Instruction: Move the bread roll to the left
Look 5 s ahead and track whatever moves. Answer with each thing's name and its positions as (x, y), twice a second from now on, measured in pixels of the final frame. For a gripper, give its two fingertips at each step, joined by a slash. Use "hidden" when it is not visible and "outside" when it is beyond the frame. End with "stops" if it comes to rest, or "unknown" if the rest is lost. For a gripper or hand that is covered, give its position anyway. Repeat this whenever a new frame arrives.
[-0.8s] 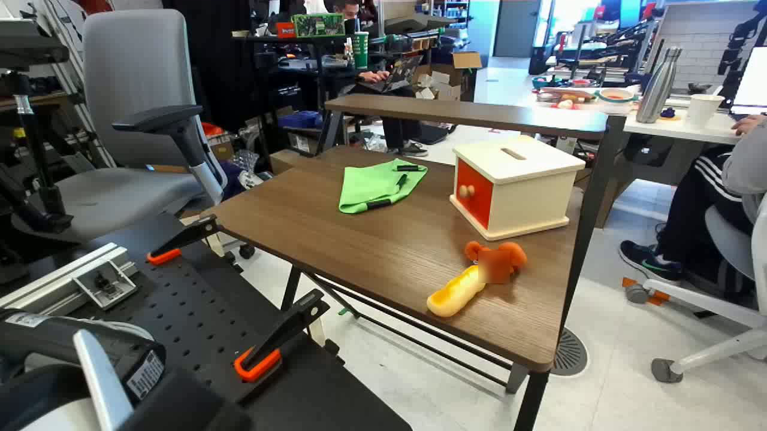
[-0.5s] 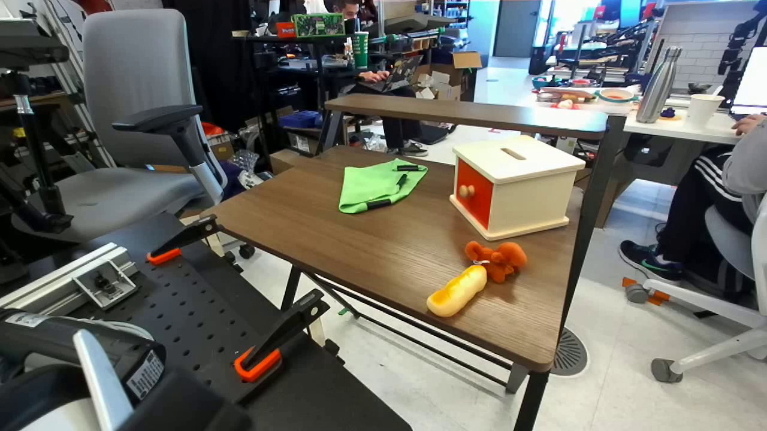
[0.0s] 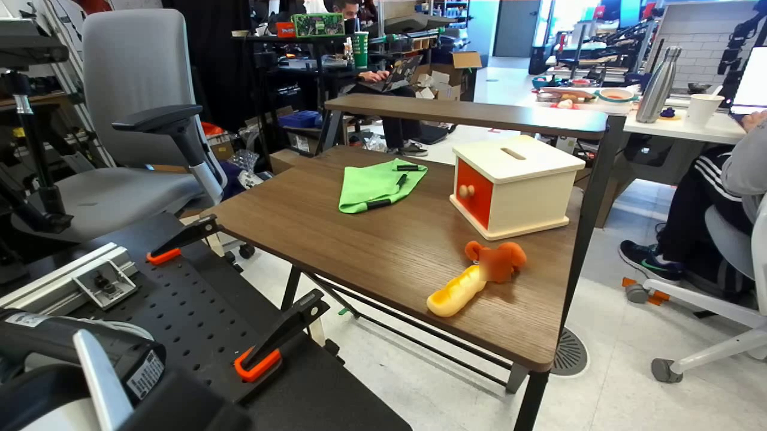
yellow bread roll: (457, 291) (457, 291) (457, 291) (457, 291) (457, 291) (463, 295) (466, 295) (425, 271) (346, 226) (294, 214) (290, 222)
gripper: outside (514, 1)/(407, 37) (483, 220)/(410, 203) (481, 283)/(420, 255) (492, 311)/(432, 278) (488, 322)/(450, 302) (485, 321)/(459, 308) (447, 276)/(419, 269) (357, 214)/(333, 216) (302, 215)/(279, 222) (305, 225)/(283, 232)

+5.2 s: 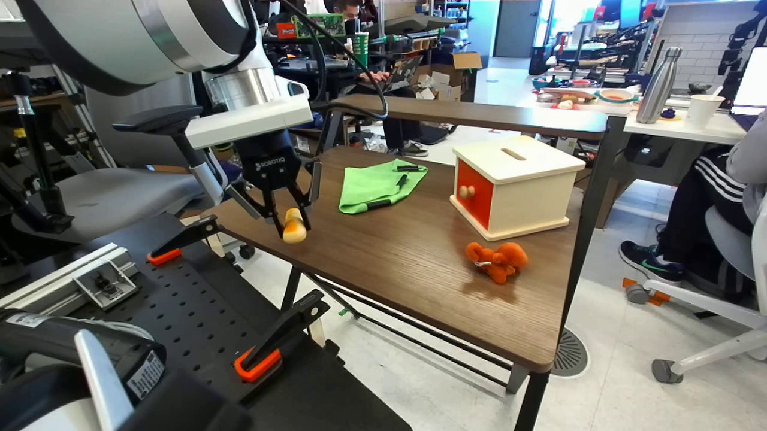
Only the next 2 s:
yellow bread roll: (294, 225) (309, 234) (314, 237) stops
gripper: (308, 228)/(286, 235) (318, 234)/(294, 240) (341, 219)/(289, 234) (349, 207)/(297, 223) (353, 195)/(304, 212)

